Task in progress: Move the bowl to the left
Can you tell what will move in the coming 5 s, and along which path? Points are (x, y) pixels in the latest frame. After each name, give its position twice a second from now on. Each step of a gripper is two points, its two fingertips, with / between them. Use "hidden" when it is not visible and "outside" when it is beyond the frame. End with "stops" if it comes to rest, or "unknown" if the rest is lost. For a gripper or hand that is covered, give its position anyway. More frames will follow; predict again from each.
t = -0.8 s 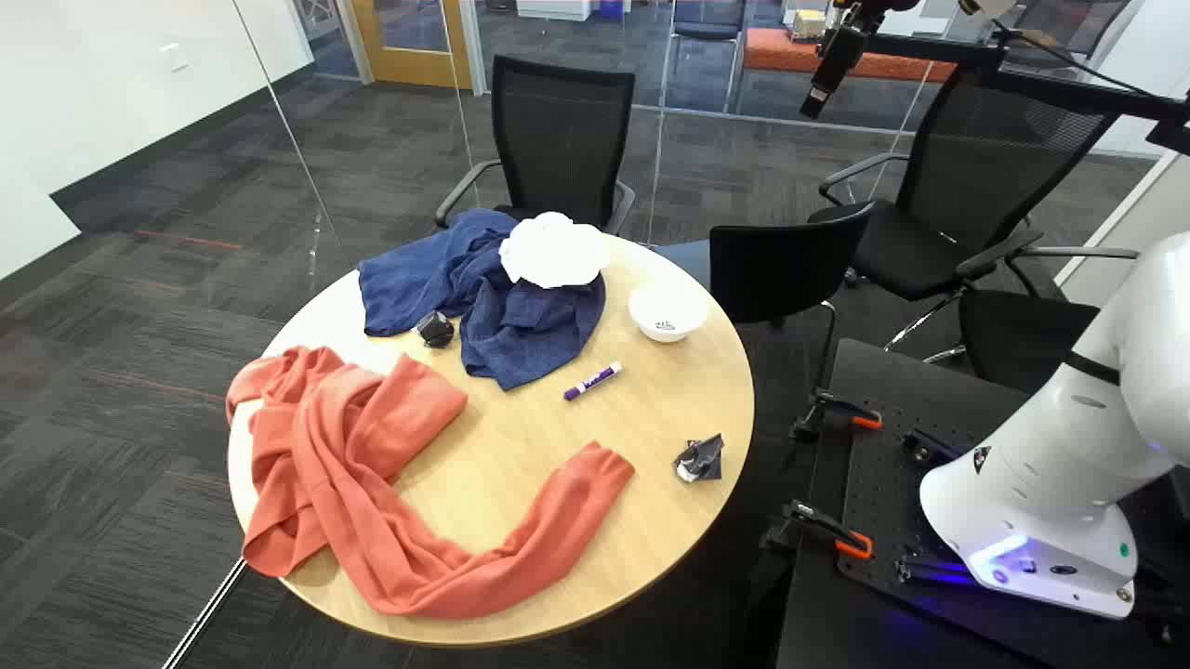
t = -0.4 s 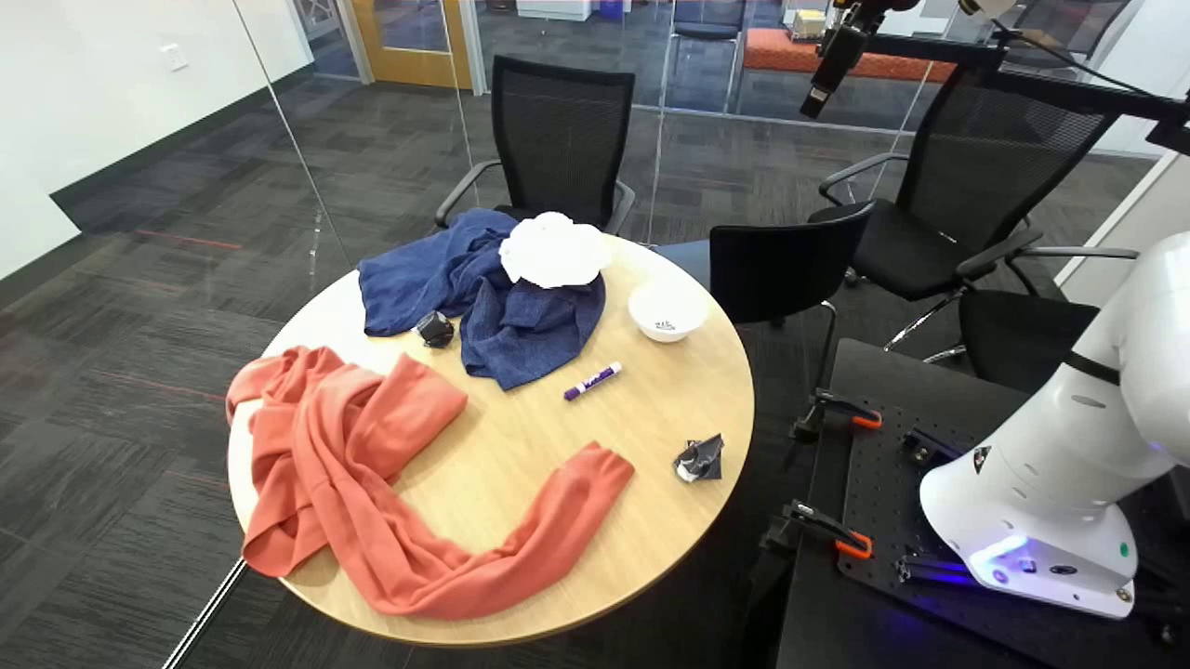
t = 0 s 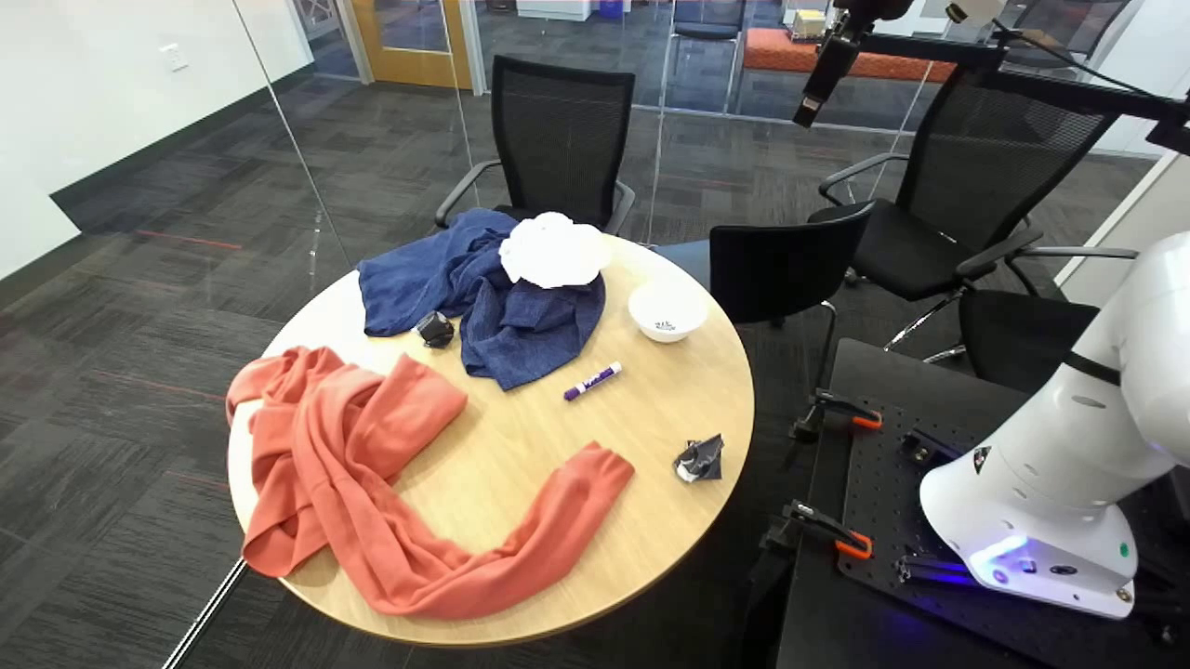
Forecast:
small white bowl: (667, 310) (667, 310) (667, 310) (667, 310) (667, 310) (667, 310) (667, 310) (667, 310) (667, 310) (658, 307) (644, 305)
gripper: (820, 86)/(800, 120) (758, 144)/(739, 183) (705, 204)/(683, 244) (678, 240)/(657, 280) (679, 243)/(658, 282) (670, 268)/(651, 307) (660, 292)/(643, 330) (657, 301)/(641, 338) (655, 307)/(641, 341) (651, 321)/(645, 334) (642, 327)/(640, 331)

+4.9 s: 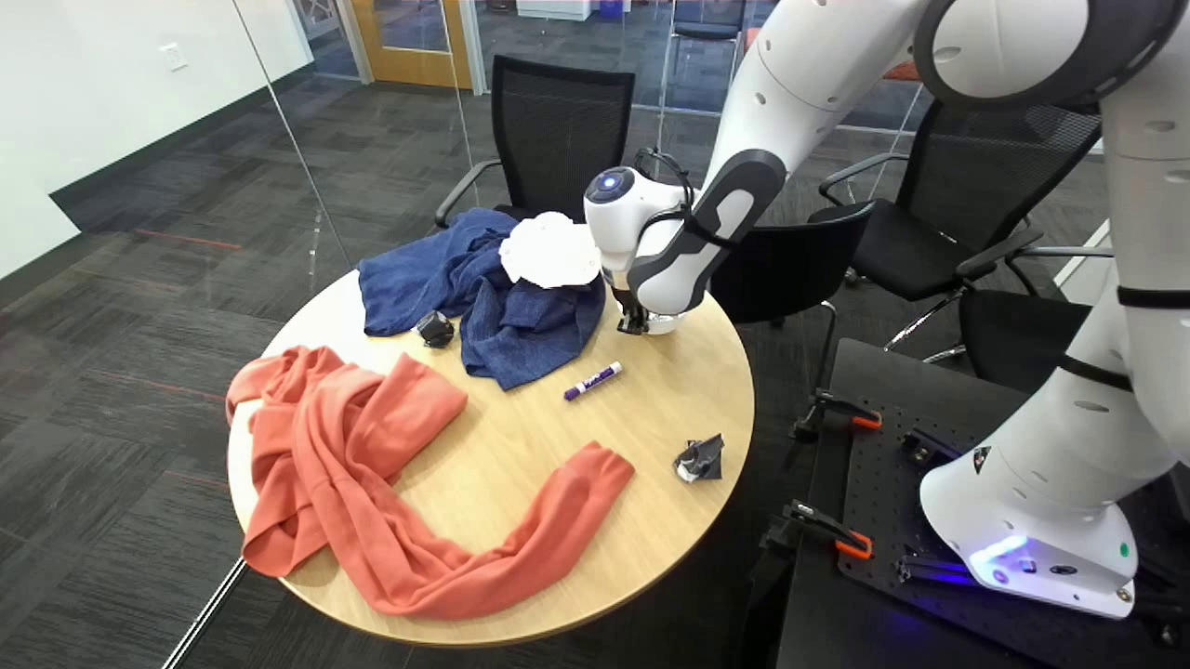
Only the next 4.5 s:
small white bowl: (651, 305) (626, 305) (601, 305) (571, 324) (543, 355) (520, 386) (511, 407) stops
gripper: (644, 326)/(643, 330) (628, 329)/(627, 333) (598, 331)/(597, 336) (572, 348)/(572, 353) (548, 381)/(549, 386) (533, 415)/(535, 420) (527, 430)/(529, 434) (526, 432)/(529, 437) (513, 415)/(531, 444) (499, 392)/(529, 443)

